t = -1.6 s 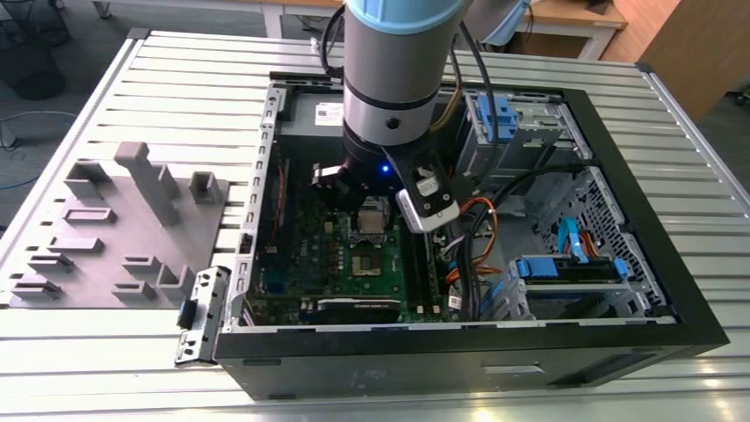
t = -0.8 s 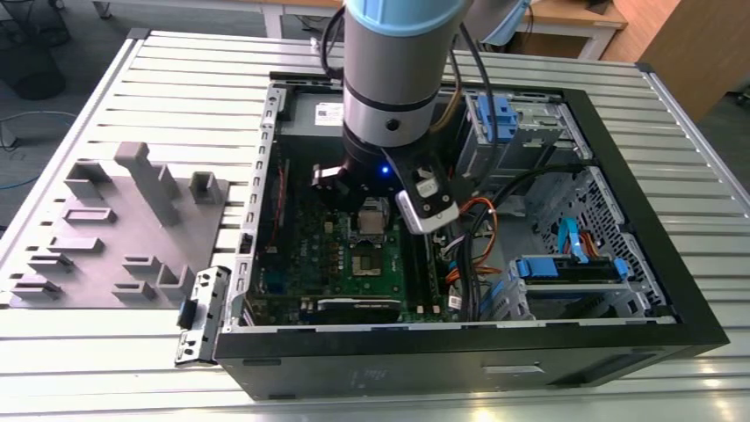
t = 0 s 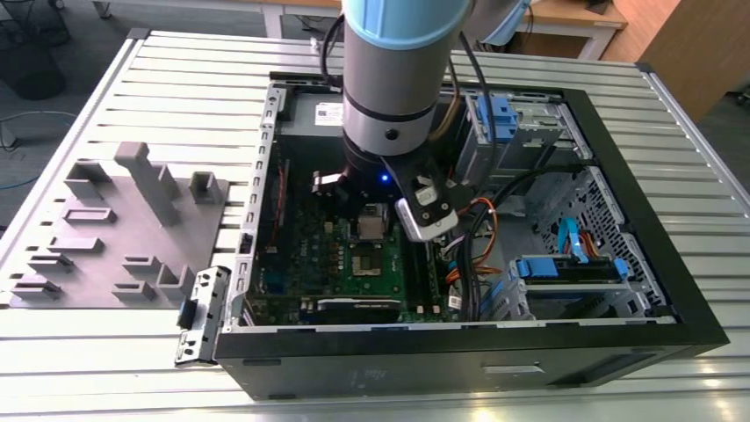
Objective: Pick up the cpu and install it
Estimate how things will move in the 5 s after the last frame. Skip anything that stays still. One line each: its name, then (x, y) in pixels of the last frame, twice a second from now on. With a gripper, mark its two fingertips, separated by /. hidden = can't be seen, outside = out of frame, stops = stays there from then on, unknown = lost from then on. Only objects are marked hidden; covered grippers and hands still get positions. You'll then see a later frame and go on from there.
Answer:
square silver CPU: (370, 227) (370, 231) (370, 235) (370, 239) (369, 243) (369, 246) (368, 247) (368, 248) (367, 249) (367, 251) (367, 256)
gripper: (391, 234)/(361, 234) (391, 238)/(361, 238) (390, 242)/(361, 243) (390, 246)/(361, 247) (390, 250)/(361, 250) (389, 253)/(360, 253) (389, 253)/(360, 253) (389, 253)/(360, 253) (388, 254)/(359, 254) (387, 261)/(359, 261) (387, 264)/(359, 264)

